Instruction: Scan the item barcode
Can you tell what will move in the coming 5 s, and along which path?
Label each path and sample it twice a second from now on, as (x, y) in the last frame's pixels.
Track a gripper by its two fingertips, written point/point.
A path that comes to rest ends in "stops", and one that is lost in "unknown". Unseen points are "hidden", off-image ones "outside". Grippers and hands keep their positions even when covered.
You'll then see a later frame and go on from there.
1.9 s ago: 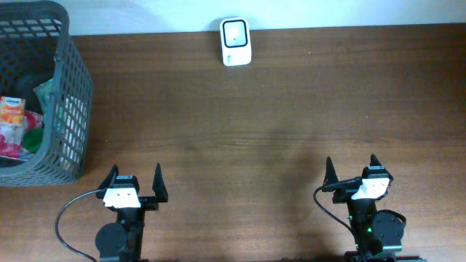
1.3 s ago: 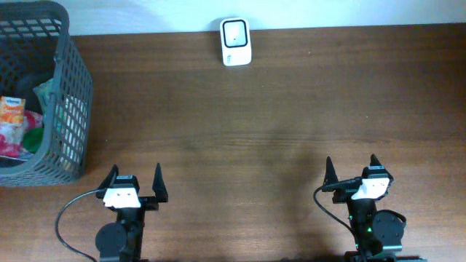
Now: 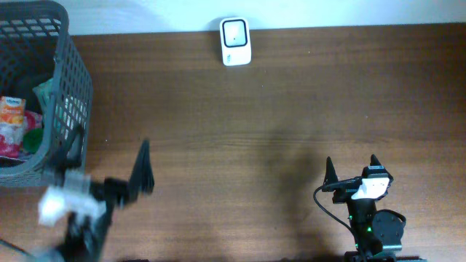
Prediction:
orange tissue pack: (12, 110) (12, 110) hidden hidden hidden hidden (242, 92) (249, 99) stops
robot's left gripper: (85, 118)/(144, 133) (19, 2)/outside outside outside/(30, 107) (23, 109)/(23, 109) outside (229, 64)/(229, 64) (233, 98)/(257, 99) (70, 13)/outside (6, 72)/(38, 57) (18, 83)/(40, 72)

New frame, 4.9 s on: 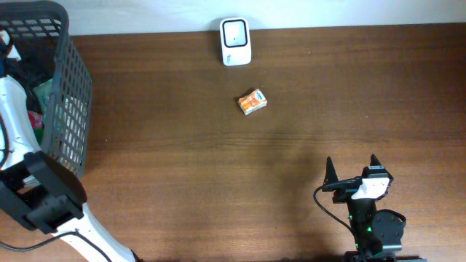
mint green wipes pouch: (49, 100) (49, 100) (49, 97) (25, 50) (106, 27) (205, 78) (230, 109) stops
robot's left gripper: (19, 81)/(40, 70) (38, 100)/(60, 90) (48, 109)/(63, 102) (29, 65)/(29, 65) (93, 13)/(93, 13) (224, 99)/(224, 99) (218, 106)/(237, 103) (29, 31)/(73, 9) outside/(26, 95) (31, 151)/(56, 123) (35, 159)/(59, 132)

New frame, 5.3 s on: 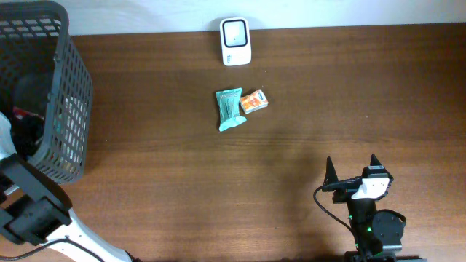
jar with green lid: hidden (35, 132) (1, 33) (151, 39) (186, 95) (185, 93) stops
teal tissue pack: (64, 125) (63, 122) (63, 122) hidden (63, 122) (63, 122) (63, 122) (63, 122) hidden hidden (97, 32)
robot's left gripper: (35, 159)/(52, 139) (32, 138)/(45, 118) outside (135, 39)/(159, 26) (175, 88)/(198, 83) (132, 44)/(165, 33) outside/(3, 82) (40, 127)/(61, 114) (52, 132)/(68, 124) (41, 100)/(41, 100) (100, 37)/(100, 37)

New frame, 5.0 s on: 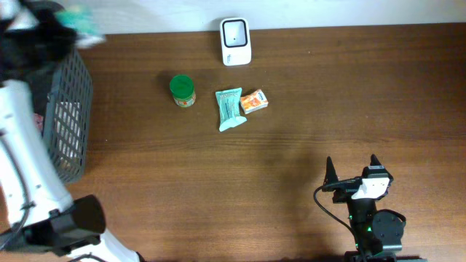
teal tissue pack: (82, 27) (242, 84) (257, 94) (272, 104) (276, 107) (276, 107) (276, 107) (276, 107) (276, 107) (276, 107) hidden
white tube with gold cap: (68, 134) (68, 134) (68, 134) (68, 134) (68, 134) (68, 134) (63, 130) (26, 96) (51, 43) (201, 62) (257, 97)
robot's left gripper: (81, 35)/(81, 35) (266, 103)/(266, 103) (265, 102)/(282, 102) (134, 26)/(171, 13) outside/(7, 74) (45, 138)/(64, 120) (71, 143)/(83, 134) (40, 109)/(43, 106) (36, 29)/(38, 26) (208, 66)/(212, 66) (251, 104)/(255, 106)

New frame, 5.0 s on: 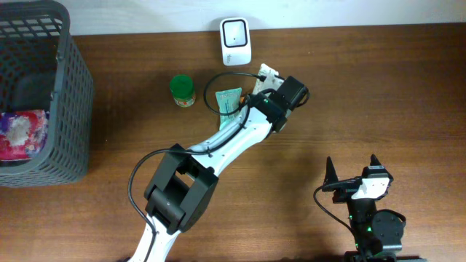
white tube with gold cap: (261, 99) (253, 113) stops
red and purple soft package: (22, 135) (22, 135) hidden (22, 135) (22, 135) (31, 105) (55, 31) (246, 47) (273, 114) (292, 133) (301, 140)
robot's left gripper: (250, 105)/(255, 107) (257, 107)/(268, 112) (24, 39)/(71, 12) outside/(21, 107) (25, 139)/(56, 128) (44, 145)/(44, 145) outside (242, 59)/(242, 59) (268, 116)/(269, 116) (279, 107)/(288, 106) (163, 61)/(202, 57)

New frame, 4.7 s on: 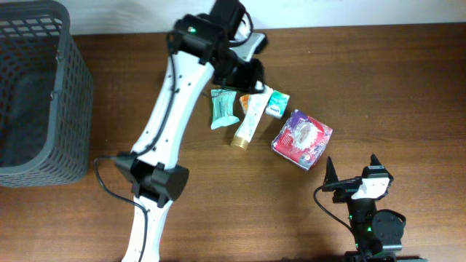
red and purple soft package: (301, 140) (301, 140) (301, 140) (301, 140) (298, 137) (279, 130) (313, 132) (339, 138) (323, 128) (308, 114) (310, 114)
robot's left gripper: (250, 87)/(264, 89) (122, 60)/(160, 49) (97, 63)/(134, 49) stops
robot's right gripper: (330, 159)/(368, 156) (330, 159)/(369, 156) (320, 176)/(355, 149) (312, 139)/(345, 137) (307, 143)/(320, 152) (297, 123)/(297, 123) (312, 132)/(312, 132) (351, 151)/(353, 152) (270, 121)/(300, 120) (314, 111)/(340, 122) (316, 129)/(326, 140)

